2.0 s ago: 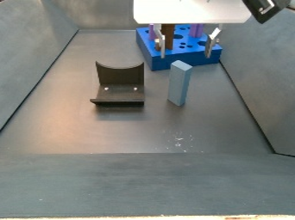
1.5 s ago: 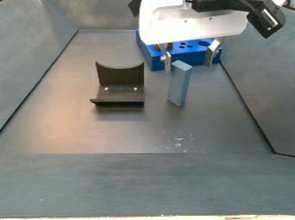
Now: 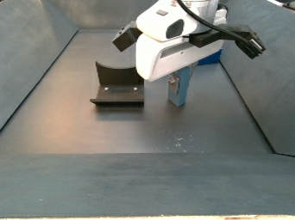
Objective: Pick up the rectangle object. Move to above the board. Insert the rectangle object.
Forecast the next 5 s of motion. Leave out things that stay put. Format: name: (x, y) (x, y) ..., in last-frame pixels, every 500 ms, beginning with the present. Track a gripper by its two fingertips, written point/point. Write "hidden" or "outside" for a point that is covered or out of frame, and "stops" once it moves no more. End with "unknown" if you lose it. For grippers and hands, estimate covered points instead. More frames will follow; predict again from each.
light blue rectangular block: (180, 83) (181, 82) (180, 82) (176, 72) (178, 50) (181, 26) (182, 9) hidden hidden hidden (168, 1)
robot gripper: (176, 93)/(187, 83) (177, 92)/(188, 82) (176, 92)/(187, 81) (171, 83)/(184, 72) (172, 60)/(186, 51) (176, 33)/(188, 26) (179, 9)/(190, 3) outside outside outside outside

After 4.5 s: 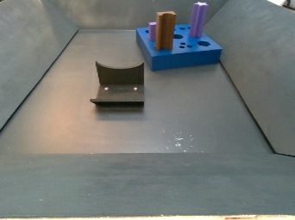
light blue rectangular block: hidden (168, 1) (166, 1) (166, 2) (165, 2) (160, 3) (151, 5) (147, 7) (146, 11) (146, 14) (153, 18)
robot gripper: outside outside outside outside outside outside (152, 5)/(145, 2) (149, 9)/(144, 5) (148, 14)/(144, 10) (147, 18)/(145, 14) (153, 22)/(151, 17)

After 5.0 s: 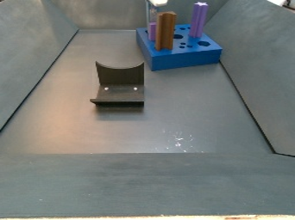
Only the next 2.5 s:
light blue rectangular block: (153, 18) (155, 18) (151, 18) (148, 20) (147, 24) (145, 25)
blue board with holes: (177, 46) (177, 46) (176, 46) (174, 46) (171, 45) (167, 46)
robot gripper: (153, 22)/(151, 17) (155, 21)/(153, 17) (152, 22)/(151, 17) (149, 25)/(148, 20) (147, 29)/(147, 24) (144, 30)/(145, 25)

